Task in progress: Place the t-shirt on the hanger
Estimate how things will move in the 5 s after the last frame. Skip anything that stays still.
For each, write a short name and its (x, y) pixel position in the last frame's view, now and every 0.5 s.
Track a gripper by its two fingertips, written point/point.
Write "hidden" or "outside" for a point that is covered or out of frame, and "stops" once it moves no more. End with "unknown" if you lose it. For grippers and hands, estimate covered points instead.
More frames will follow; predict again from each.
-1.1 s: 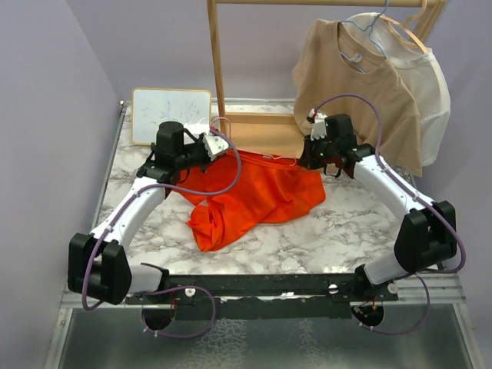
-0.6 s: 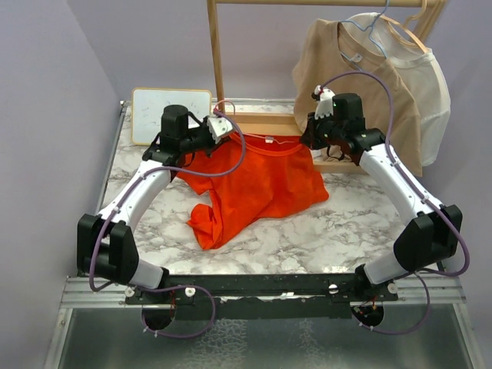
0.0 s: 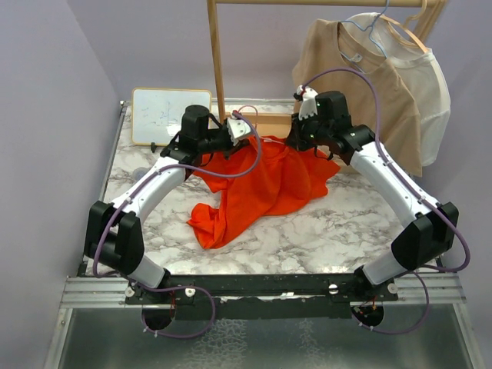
orange t-shirt: (258, 184) (258, 183) (260, 187) (263, 192) (264, 193) (264, 192) (264, 191) (268, 189) (273, 188) (278, 186) (304, 149)
pink wire hanger: (260, 143) (262, 143) (266, 150) (267, 156) (267, 157) (267, 155) (268, 153) (271, 148) (275, 145) (279, 139) (321, 91)
robot's left gripper: (251, 141)/(252, 142) (254, 141)/(255, 142) (260, 149)/(261, 150) (261, 156)/(262, 157) (262, 155)/(262, 156) (263, 155)/(263, 157) (263, 152)/(263, 154) (253, 140)/(253, 146) (239, 137)/(240, 143) (232, 115)/(236, 124) (232, 106)/(236, 115)
robot's right gripper: (286, 142)/(287, 142) (283, 146)/(283, 146) (280, 143)/(297, 136) (307, 148)/(319, 138) (307, 177)/(314, 167) (303, 178)/(309, 168) (301, 172)/(301, 171) (306, 170)/(306, 169) (311, 169)/(312, 168) (318, 163)/(319, 162) (349, 126)/(351, 125)

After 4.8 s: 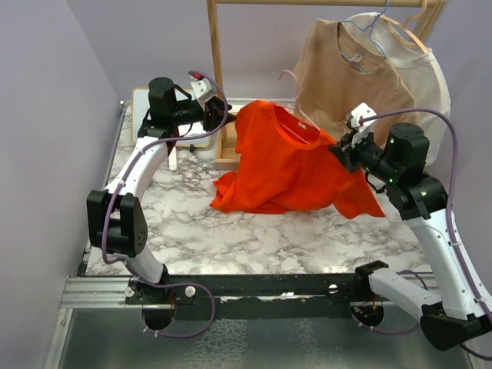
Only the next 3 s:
orange t-shirt: (291, 165) (325, 125) (321, 125) (305, 108) (299, 107) (299, 109) (301, 111)
pink wire hanger: (295, 119) (360, 48) (335, 50) (327, 36) (324, 37) (325, 41) (327, 43)
robot's left gripper: (232, 107)/(236, 116) (232, 107)/(236, 116) (232, 113)/(236, 121) (231, 117)/(236, 125) (231, 117)/(235, 125) (228, 120)/(233, 128) (226, 122)/(231, 129)
robot's right gripper: (331, 145)/(332, 144) (376, 101)/(378, 101) (347, 94)/(349, 94) (341, 75)/(343, 74) (333, 76)/(334, 76) (336, 85)/(344, 84) (339, 94)/(373, 90)

